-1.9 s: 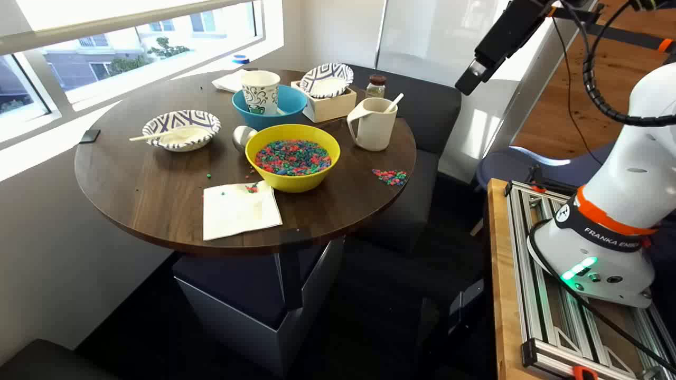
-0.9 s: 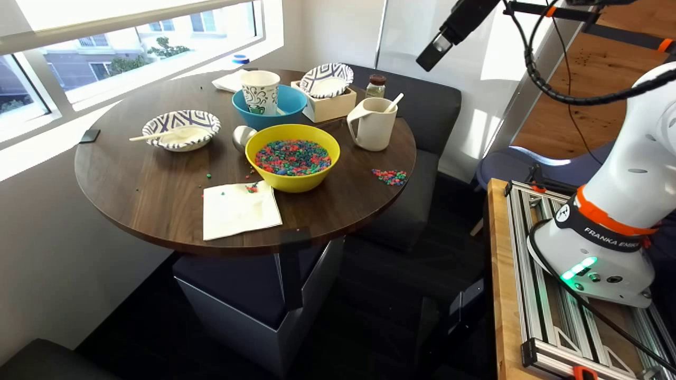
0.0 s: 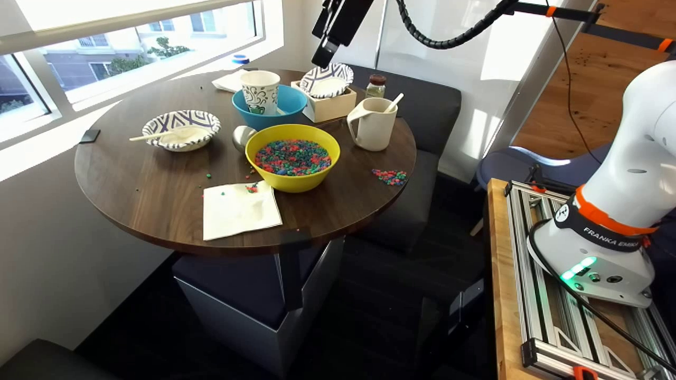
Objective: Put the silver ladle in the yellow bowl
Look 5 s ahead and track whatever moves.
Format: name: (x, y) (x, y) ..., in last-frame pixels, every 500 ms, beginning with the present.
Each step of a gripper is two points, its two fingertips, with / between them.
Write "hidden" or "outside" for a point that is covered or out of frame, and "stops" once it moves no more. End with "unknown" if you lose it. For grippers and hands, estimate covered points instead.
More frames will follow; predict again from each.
gripper: (317, 37)/(319, 65) (309, 63)/(323, 93) (296, 99)/(320, 123) (292, 92)/(315, 116) (295, 90)/(318, 114) (323, 97)/(346, 114) (316, 109)/(334, 129) (313, 119)/(329, 137) (308, 119)/(320, 133) (307, 119)/(314, 128) (308, 99)/(322, 117)

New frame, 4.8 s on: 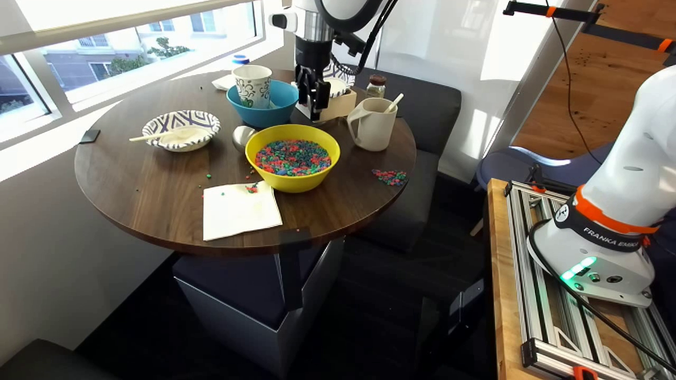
silver ladle: (282, 131) (282, 131) (282, 131) (282, 131) (282, 131) (282, 131) (282, 131) (280, 126) (273, 109) (280, 85) (307, 78)
gripper: (303, 104)/(315, 119) (311, 101)/(325, 119) (306, 102)/(322, 121) (310, 108)/(327, 126) (310, 117)/(326, 135) (310, 117)/(323, 135) (310, 124)/(316, 132) (312, 128)/(314, 130) (308, 117)/(309, 118) (307, 88)/(308, 88) (356, 65)/(357, 65)

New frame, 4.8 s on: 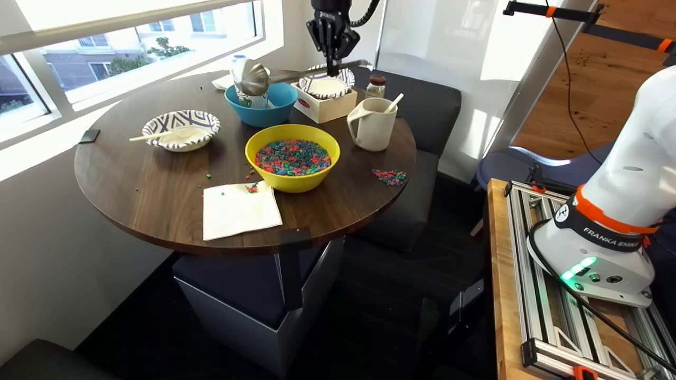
silver ladle: (296, 75) (323, 82) (351, 89) (376, 95) (363, 102) (349, 106) (341, 111) (332, 116) (323, 123) (325, 121) (334, 117)
gripper: (331, 75)/(332, 75) (380, 55)/(382, 55) (382, 57)/(384, 57) (406, 70)/(407, 70) (394, 69)/(396, 69) (379, 69)/(380, 68) (364, 76)/(365, 76) (363, 78)/(365, 78) (356, 88)/(357, 88) (356, 85)/(357, 86) (364, 81)/(365, 82)

